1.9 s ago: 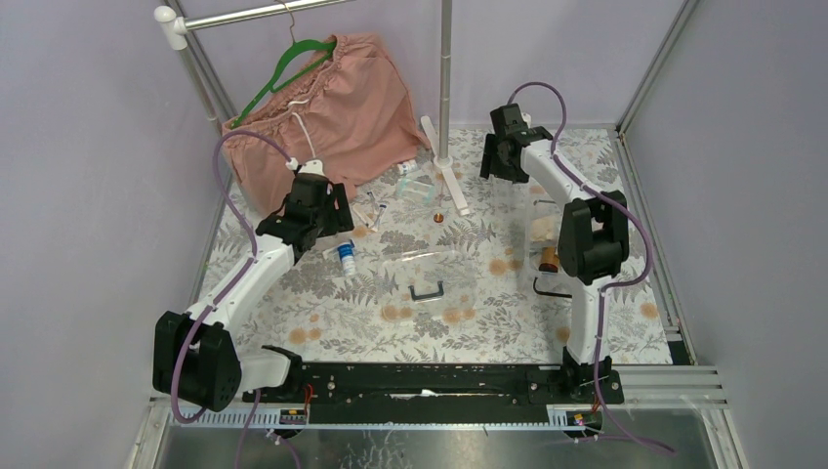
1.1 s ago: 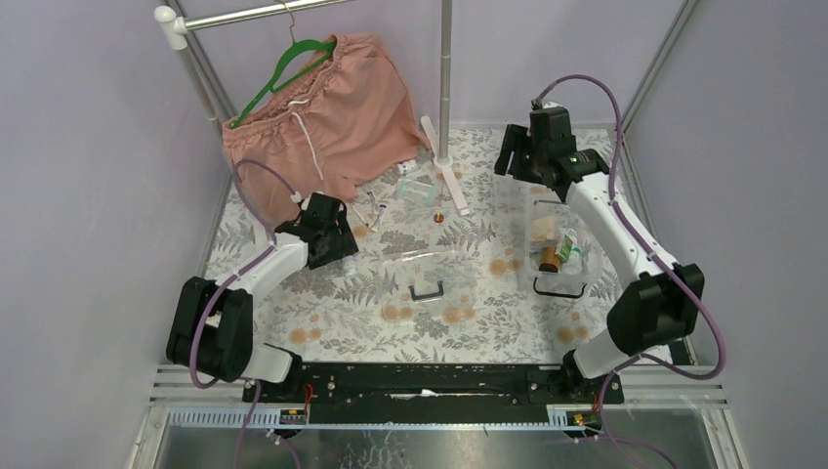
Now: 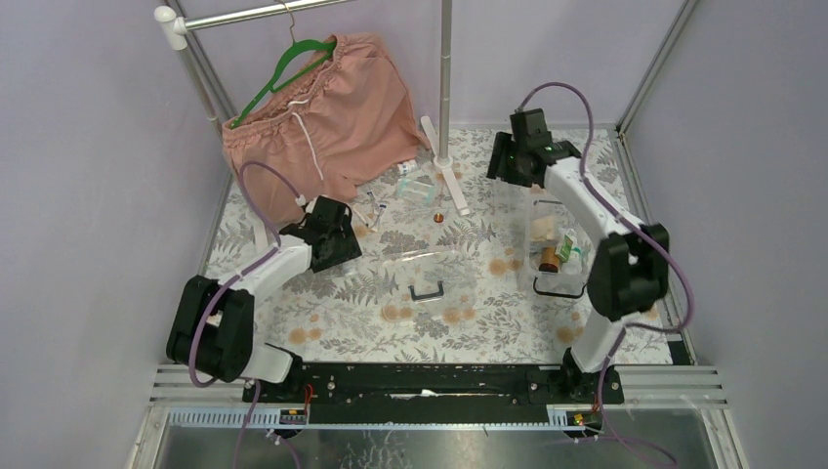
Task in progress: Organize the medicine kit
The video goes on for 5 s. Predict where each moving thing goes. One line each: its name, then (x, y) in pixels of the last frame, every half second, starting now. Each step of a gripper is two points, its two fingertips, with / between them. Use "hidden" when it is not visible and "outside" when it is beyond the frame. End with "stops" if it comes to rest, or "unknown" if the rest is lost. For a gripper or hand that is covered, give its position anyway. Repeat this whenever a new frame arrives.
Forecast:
clear divider tray: (492, 220) (492, 220) (492, 220) (493, 219) (491, 201) (479, 189) (459, 233) (453, 259) (446, 267) (419, 268) (406, 260)
robot's left gripper: (330, 263)/(355, 254) (326, 251)/(352, 242) (325, 250)/(351, 240) (323, 247)/(350, 238) (322, 244)/(349, 235) (324, 244)/(351, 235) (325, 245)/(353, 237) (329, 246)/(356, 237) (330, 248)/(357, 240) (329, 242)/(357, 233) (367, 244)/(391, 241)
robot's right gripper: (490, 175)/(510, 179) (491, 173)/(504, 175) (493, 190)/(503, 190) (496, 195)/(499, 195) (498, 174)/(500, 174) (475, 144)/(476, 144) (450, 210)/(451, 210) (460, 248)/(461, 248) (470, 261)/(472, 260) (436, 286)/(436, 284) (425, 283)/(425, 282)

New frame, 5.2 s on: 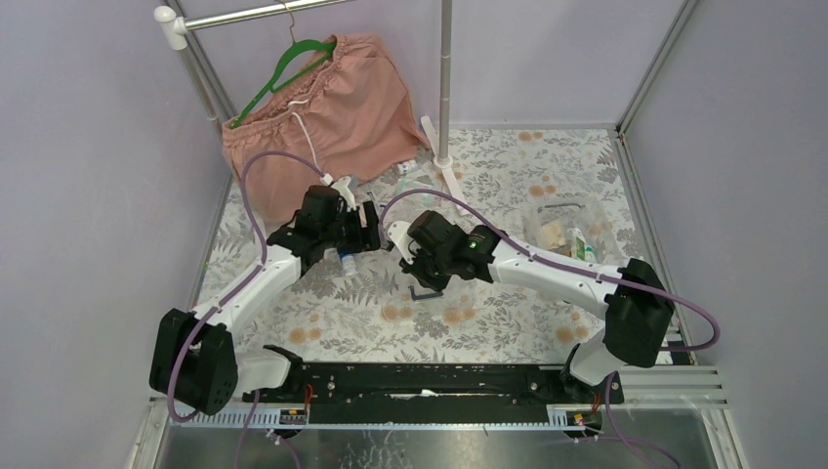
clear lid with dark handle: (427, 289) (427, 289) (427, 289) (427, 289) (427, 289) (427, 289) (427, 282) (453, 227) (491, 186) (488, 179) (491, 187)
clear divider tray: (406, 253) (408, 251) (409, 251) (415, 243) (407, 225) (386, 216) (378, 211) (377, 209) (375, 207) (379, 212) (395, 234)
robot's left gripper: (371, 243)/(393, 240) (375, 244)/(393, 242) (385, 243)/(386, 243) (384, 243)/(384, 243) (359, 229)/(359, 228) (340, 224)/(340, 224) (336, 222)/(336, 222) (331, 221)/(331, 221) (329, 220)/(329, 220) (333, 222)/(333, 222) (354, 245)/(354, 245)
robot's right gripper: (423, 283)/(424, 281) (422, 285)/(422, 284) (420, 286)/(421, 284) (412, 278)/(428, 256) (483, 244)/(505, 245) (466, 281)/(484, 280) (475, 278)/(475, 278) (495, 224)/(495, 224) (530, 185)/(530, 185) (530, 178)/(530, 178) (525, 178)/(541, 180)

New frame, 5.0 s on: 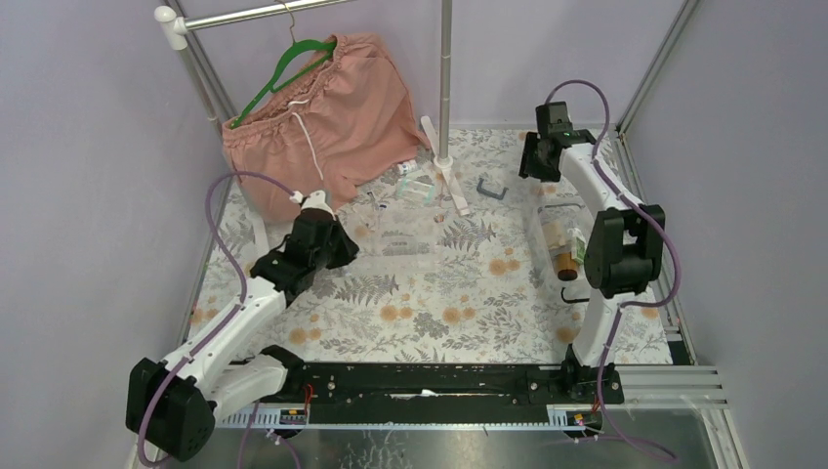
clear divider tray: (396, 236) (423, 273) (435, 292) stops
robot's left gripper: (357, 247)/(357, 247) (386, 270)/(386, 270) (386, 285)/(396, 283) (375, 254)/(391, 250) (336, 244)/(355, 236) (323, 242)/(345, 232) (359, 203)/(384, 199) (382, 164)/(407, 165) (386, 156)/(410, 162) (393, 158)/(415, 164) (394, 179)/(412, 185)
robot's right gripper: (526, 175)/(542, 178) (523, 156)/(541, 162) (507, 188)/(525, 194) (504, 198)/(523, 203) (502, 205)/(522, 211) (501, 206)/(523, 211) (497, 222)/(519, 228) (495, 229)/(516, 235) (495, 231)/(516, 237) (494, 235)/(517, 242) (493, 239)/(515, 246)

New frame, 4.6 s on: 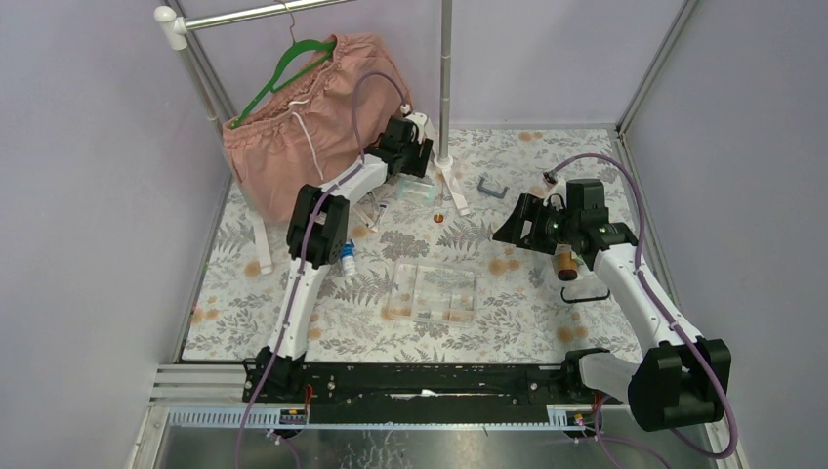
small white gauze roll: hidden hidden hidden (414, 176) (414, 176) hidden hidden hidden (418, 220) stops
teal-edged flat packet: (415, 190) (417, 199) (418, 202) (418, 202) (418, 202) (418, 207) (419, 220) stops
robot's left gripper: (395, 160)/(416, 166) (395, 185)/(413, 190) (395, 192)/(414, 199) (395, 153)/(416, 158) (403, 166)/(422, 172) (409, 185)/(421, 190) (408, 212)/(418, 216) (394, 194)/(413, 200) (356, 211)/(379, 208) (345, 220)/(367, 213) (344, 221)/(366, 212)
robot's right gripper: (494, 236)/(517, 242) (493, 240)/(516, 246) (494, 243)/(517, 249) (494, 244)/(517, 250) (492, 246)/(515, 254) (492, 247)/(515, 254) (490, 246)/(513, 253) (491, 235)/(513, 244) (455, 222)/(481, 227) (461, 225)/(490, 229) (466, 232)/(496, 233)

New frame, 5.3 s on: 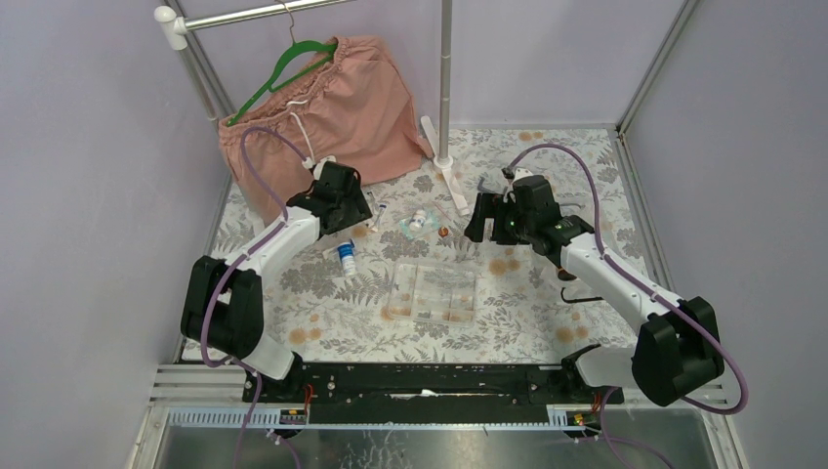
robot's left gripper: (343, 222)/(364, 213) (343, 219)/(365, 210) (347, 225)/(369, 217) (329, 245)/(352, 236) (333, 261)/(355, 253) (334, 265)/(356, 257) (338, 263)/(355, 257) (338, 233)/(361, 225) (354, 213)/(374, 206) (352, 216)/(367, 210) (357, 217)/(366, 213)
robot's right gripper: (466, 232)/(498, 233) (457, 223)/(487, 222) (452, 224)/(482, 223) (453, 225)/(482, 224) (455, 228)/(485, 226) (456, 229)/(485, 227) (456, 230)/(486, 227) (457, 230)/(486, 227) (460, 229)/(491, 226) stops

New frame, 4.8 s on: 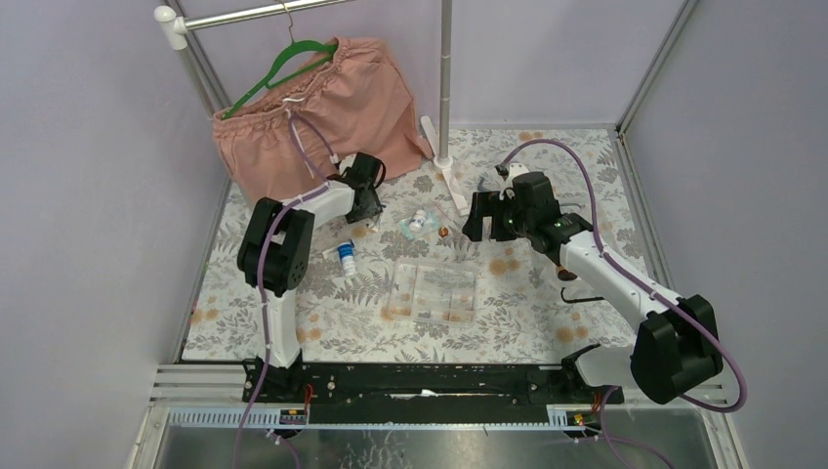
pack of cotton swabs: (364, 218) (367, 219) (371, 216) (388, 247) (404, 278) stops
robot's left gripper: (355, 217)/(368, 212) (363, 218)/(364, 218) (370, 210)/(371, 210) (400, 263)/(401, 263) (405, 278)/(407, 278) (402, 272)/(411, 273) (372, 219)/(382, 217) (369, 216)/(378, 215) (372, 208)/(380, 208) (373, 212)/(377, 212) (378, 210)/(381, 210)

